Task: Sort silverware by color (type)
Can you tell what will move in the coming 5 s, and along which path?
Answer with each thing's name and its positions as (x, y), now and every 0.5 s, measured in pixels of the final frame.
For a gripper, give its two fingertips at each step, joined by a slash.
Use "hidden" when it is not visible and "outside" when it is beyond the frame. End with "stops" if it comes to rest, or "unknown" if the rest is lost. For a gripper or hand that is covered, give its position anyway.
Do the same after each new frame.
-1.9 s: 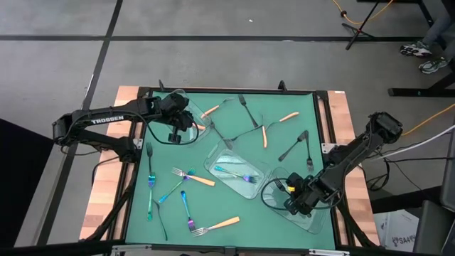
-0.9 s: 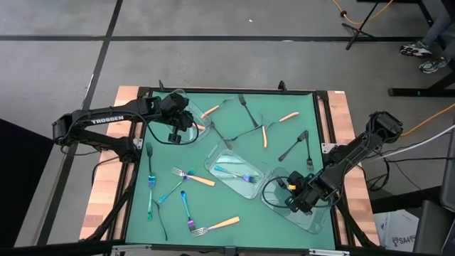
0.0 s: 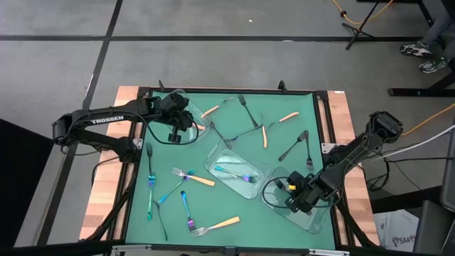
robot's right gripper: (291, 198)/(293, 195) (294, 201)/(296, 199) (299, 188)/(302, 186) (298, 156)/(301, 155) (300, 140)/(304, 140) (291, 143)/(294, 144) (293, 144)/(296, 146) stops

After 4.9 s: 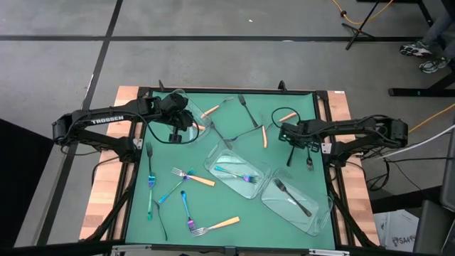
black metal fork: (294, 145) (295, 144) (285, 139) (271, 129) (272, 144) (273, 159) (274, 174) (289, 196) (294, 202) stops
robot's right gripper: (295, 143)/(295, 143) (295, 142)/(295, 142) (284, 136)/(284, 136) (269, 126)/(269, 126) (257, 123)/(257, 123) (255, 147)/(255, 147) (270, 173)/(270, 173) (283, 193)/(283, 193) (287, 201)/(287, 201) stops

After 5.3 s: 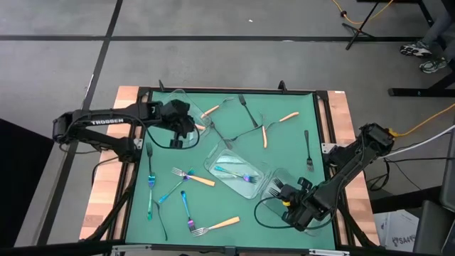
iridescent blue-purple fork: (188, 212) (188, 212) (188, 212) (188, 212) (188, 212) (188, 212) (188, 212) (188, 210) (188, 208) (207, 197) (225, 178)
robot's left gripper: (194, 129)/(194, 131) (196, 144)/(195, 145) (194, 158)/(193, 159) (187, 176)/(187, 177) (192, 197)/(189, 201) (189, 212)/(186, 215) (190, 208)/(187, 211) (190, 208)/(189, 209) (191, 209)/(191, 209) (211, 203)/(211, 203) (227, 176)/(227, 177)

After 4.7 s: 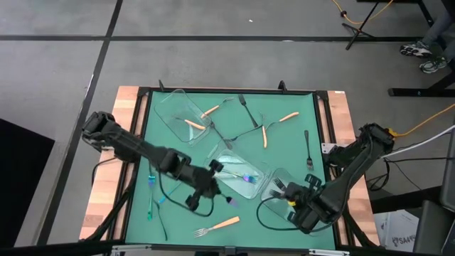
iridescent blue-purple fork: (216, 191) (230, 170) (233, 167) (235, 172) (235, 174) (235, 174) (234, 177) stops
robot's left gripper: (220, 191)/(220, 192) (231, 170)/(231, 170) (236, 167)/(236, 167) (237, 172)/(237, 172) (238, 175)/(237, 175) (238, 173)/(238, 175) (239, 172)/(238, 174) (243, 168)/(241, 171) (229, 159)/(228, 162) (218, 144)/(217, 147) (218, 144)/(217, 147)
robot's right gripper: (294, 200)/(295, 197) (286, 190)/(288, 187) (283, 172)/(284, 169) (279, 155)/(280, 152) (277, 141)/(278, 138) (279, 127)/(279, 124) (281, 116)/(282, 113) (282, 107)/(283, 104) (283, 104)/(284, 102) (280, 115)/(280, 113) (277, 121)/(277, 119)

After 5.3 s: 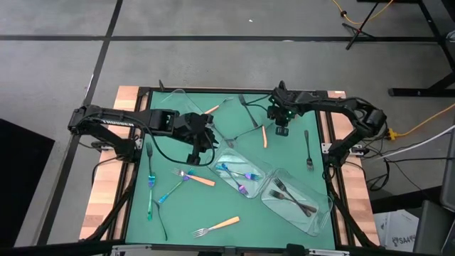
fork with wooden handle: (283, 119) (283, 119) (283, 119) (285, 122) (287, 122) (278, 111) (251, 96) (224, 92) (211, 96) (206, 97) (204, 105)
robot's left gripper: (218, 144)/(217, 147) (218, 144)/(217, 147) (218, 144)/(217, 147) (211, 140)/(210, 143) (185, 134)/(184, 137) (178, 139)/(177, 142) (180, 142)/(180, 145) (180, 142)/(180, 145) (180, 138)/(180, 141) (181, 121)/(182, 124) (187, 108)/(190, 114)
robot's right gripper: (277, 123)/(277, 121) (275, 123)/(275, 121) (276, 125)/(276, 123) (277, 124)/(277, 124) (277, 123)/(277, 123) (273, 112)/(273, 112) (241, 87)/(241, 87) (213, 85)/(213, 85) (202, 91)/(202, 91) (202, 93)/(202, 93) (198, 100)/(198, 100)

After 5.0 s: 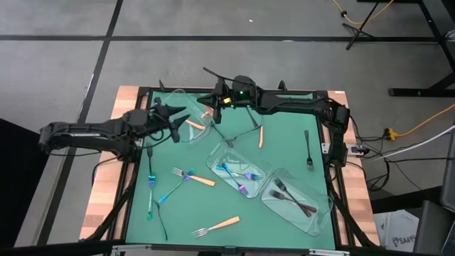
fork with wooden handle: (204, 105) (201, 113) (201, 115) (200, 115) (200, 115) (200, 115) (200, 114) (192, 108) (186, 114) (185, 118) (185, 122)
robot's left gripper: (187, 108)/(190, 114) (198, 111)/(201, 117) (200, 111)/(202, 118) (200, 112)/(202, 118) (201, 115)/(201, 116) (201, 115)/(201, 116) (200, 113)/(201, 114) (193, 108)/(193, 109) (187, 112)/(188, 112) (186, 115)/(187, 115) (186, 118)/(188, 118)
robot's right gripper: (198, 100)/(198, 100) (196, 108)/(196, 108) (196, 111)/(196, 111) (195, 113)/(195, 113) (194, 112)/(194, 112) (194, 112)/(194, 112) (195, 111)/(195, 108) (210, 98)/(211, 93) (216, 101)/(218, 96) stops

